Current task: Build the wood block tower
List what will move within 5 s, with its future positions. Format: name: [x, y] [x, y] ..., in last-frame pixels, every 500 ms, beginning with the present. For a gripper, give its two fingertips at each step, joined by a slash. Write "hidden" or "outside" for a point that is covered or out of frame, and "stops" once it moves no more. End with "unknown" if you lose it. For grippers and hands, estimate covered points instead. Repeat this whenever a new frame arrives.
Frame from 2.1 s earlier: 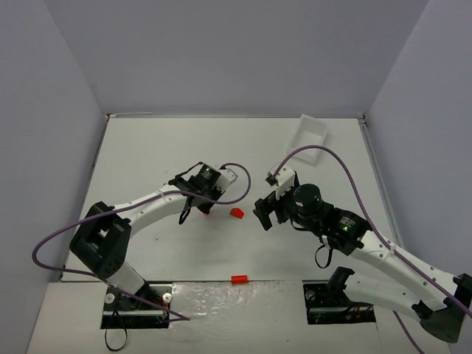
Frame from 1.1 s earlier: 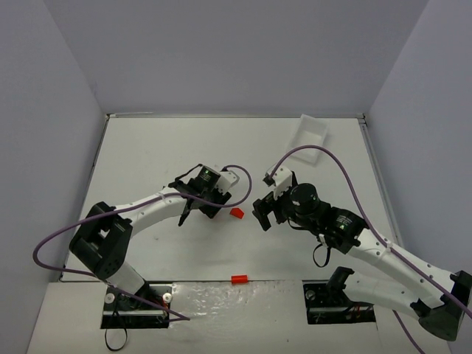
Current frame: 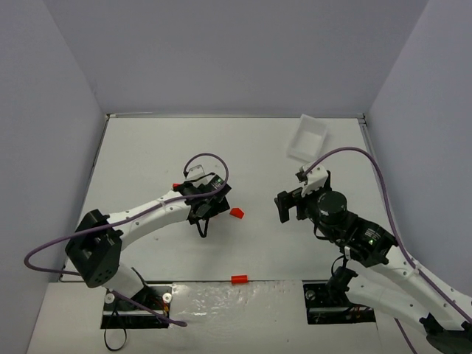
red wood block: hidden hidden hidden [212, 211] [212, 211] [212, 211] hidden hidden [178, 193] stops
left gripper: [209, 217]/[229, 208] [208, 216]/[229, 205] [206, 217]/[228, 204] [204, 217]/[226, 202] [205, 217]/[225, 203] [203, 212]/[219, 202] [189, 201]/[200, 198] [172, 202]/[181, 202] stops
right gripper: [284, 222]/[301, 219] [285, 226]/[303, 222] [286, 230]/[302, 225] [285, 232]/[301, 226] [285, 232]/[301, 226] [285, 232]/[301, 226] [283, 232]/[300, 226] [280, 230]/[296, 224] [278, 228]/[293, 223] stops

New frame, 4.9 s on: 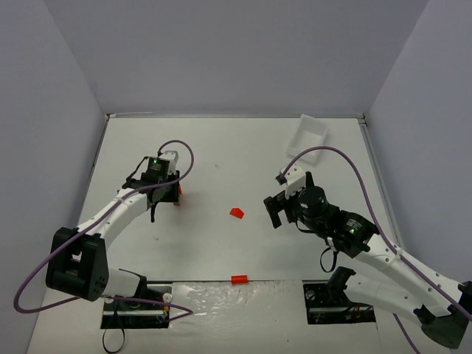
left gripper: [170, 201]/[178, 201] [170, 200]/[178, 200] [170, 200]/[178, 200] [170, 200]/[178, 200] [170, 200]/[178, 200] [168, 201]/[180, 201] [164, 195]/[181, 194] [164, 183]/[184, 180] [164, 186]/[187, 183] stops

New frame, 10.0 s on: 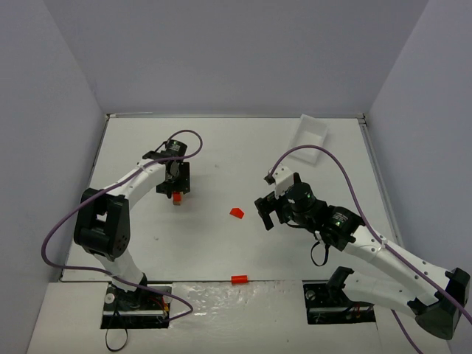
left gripper: [162, 193]/[187, 192] [162, 193]/[187, 192] [161, 193]/[186, 192] [160, 193]/[185, 192] [160, 193]/[185, 192] [160, 189]/[186, 188] [163, 172]/[189, 171] [169, 177]/[191, 176] [171, 180]/[191, 179] [172, 180]/[192, 181] [172, 173]/[192, 172]

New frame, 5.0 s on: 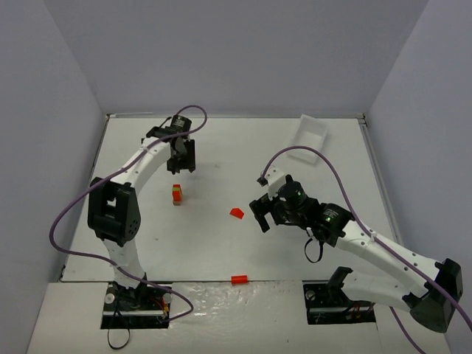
red cylinder block: [239, 280] [239, 280] [239, 280] hidden hidden hidden hidden [213, 222] [210, 214] [211, 210] [213, 205]
left gripper: [172, 173]/[192, 171] [156, 178]/[175, 176] [154, 208]/[171, 202] [156, 213]/[172, 206] [155, 217]/[171, 210] [158, 221]/[174, 214] [175, 219]/[187, 213] [196, 211]/[203, 207] [204, 211]/[210, 206] [206, 209]/[213, 204] [209, 204]/[215, 201]
right gripper: [265, 232]/[279, 224] [249, 252]/[261, 241] [245, 281]/[254, 269] [245, 298]/[252, 283] [244, 295]/[248, 278] [238, 287]/[241, 274] [224, 255]/[228, 247] [215, 229]/[221, 222] [213, 222]/[219, 214] [213, 218]/[219, 211] [215, 214]/[221, 206]

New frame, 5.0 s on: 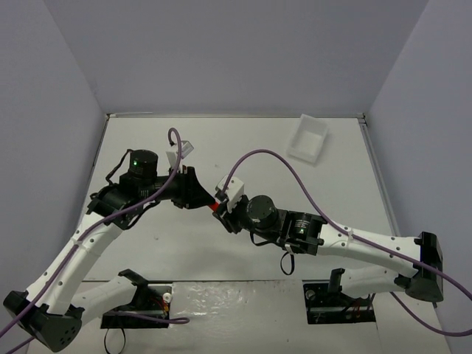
red cylinder block: [213, 205] [203, 199] [187, 188] [180, 183] [177, 185] [176, 187] stops
left gripper: [209, 204]/[215, 201] [200, 200]/[205, 195] [182, 188]/[191, 185] [175, 183]/[187, 181] [173, 184]/[185, 183] stops
right gripper: [215, 214]/[221, 206] [225, 235]/[239, 225] [248, 220]/[264, 215] [268, 205]/[285, 202] [268, 206]/[284, 202] [268, 207]/[284, 203] [267, 207]/[282, 204] stops

